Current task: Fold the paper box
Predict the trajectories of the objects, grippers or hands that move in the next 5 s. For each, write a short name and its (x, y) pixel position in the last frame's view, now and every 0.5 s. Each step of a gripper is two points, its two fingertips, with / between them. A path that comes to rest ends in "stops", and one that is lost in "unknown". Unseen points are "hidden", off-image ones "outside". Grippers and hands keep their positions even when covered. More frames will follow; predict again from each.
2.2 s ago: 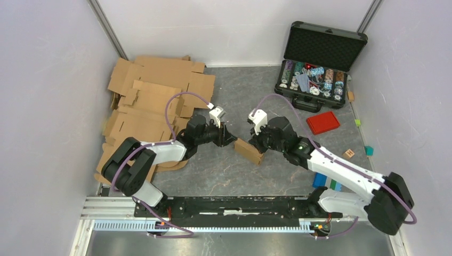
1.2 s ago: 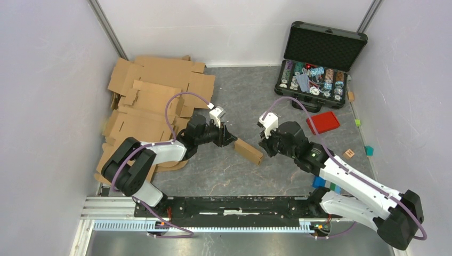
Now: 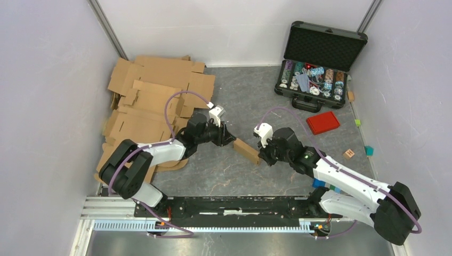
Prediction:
small brown cardboard box: (246, 151) (246, 150) (246, 150) (246, 150) (246, 151) (241, 156) (239, 161) (244, 156) (254, 137) (257, 136) (258, 136)
robot's left gripper: (233, 136)/(236, 138) (235, 133)/(235, 133) (235, 137)/(235, 137) (235, 137)/(235, 137) (235, 139)/(235, 139) (224, 153)/(224, 153) (213, 147)/(213, 147) (202, 143)/(203, 143) (206, 143)/(218, 146) (204, 140)/(218, 142) (223, 139)/(232, 138)
robot's right gripper: (259, 155)/(259, 155) (258, 154)/(258, 154) (258, 153)/(258, 153) (258, 151)/(258, 151) (257, 154)/(257, 154) (251, 171)/(251, 171) (237, 175)/(237, 175) (236, 164)/(236, 164) (253, 152)/(268, 141) (254, 135)/(272, 133) (272, 125)/(289, 128)

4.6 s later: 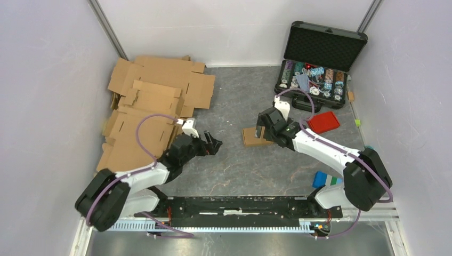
small brown cardboard box: (258, 136) (258, 136) (258, 136) (257, 135) (256, 135) (255, 135) (255, 136) (254, 138) (254, 136) (285, 119) (309, 119)
robot's left gripper: (207, 141)/(221, 141) (233, 136)/(237, 136) (239, 139)/(243, 138) (240, 138)/(243, 138) (242, 139)/(245, 139) (239, 137)/(244, 137) (240, 137)/(243, 137) (240, 135)/(240, 135) (240, 135)/(240, 135) (231, 136)/(237, 135) (234, 137)/(240, 137)
robot's right gripper: (260, 132)/(279, 135) (279, 131)/(291, 131) (273, 134)/(279, 133) (272, 133)/(273, 132) (269, 132)/(269, 132) (268, 132)/(276, 131) (261, 136)/(275, 133) (261, 136)/(274, 136) (262, 137)/(265, 138) (290, 122)/(293, 123) (317, 122)/(319, 125)

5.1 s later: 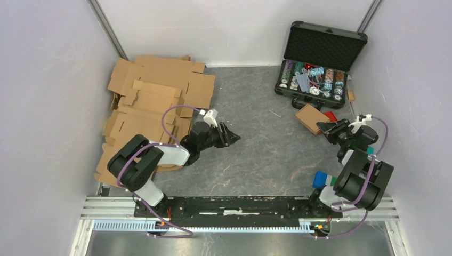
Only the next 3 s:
small brown cardboard box: (312, 119) (321, 118) stops
robot's left gripper: (234, 137)/(240, 137) (234, 137)/(240, 136) (230, 134)/(239, 133) (205, 122)/(221, 125) (169, 119)/(188, 118) (159, 125)/(176, 124) (159, 120)/(177, 119)
robot's right gripper: (318, 123)/(320, 126) (327, 118)/(331, 127) (339, 110)/(353, 123) (291, 129)/(309, 128) (297, 129)/(317, 128) (302, 123)/(322, 122) (301, 123)/(321, 122)

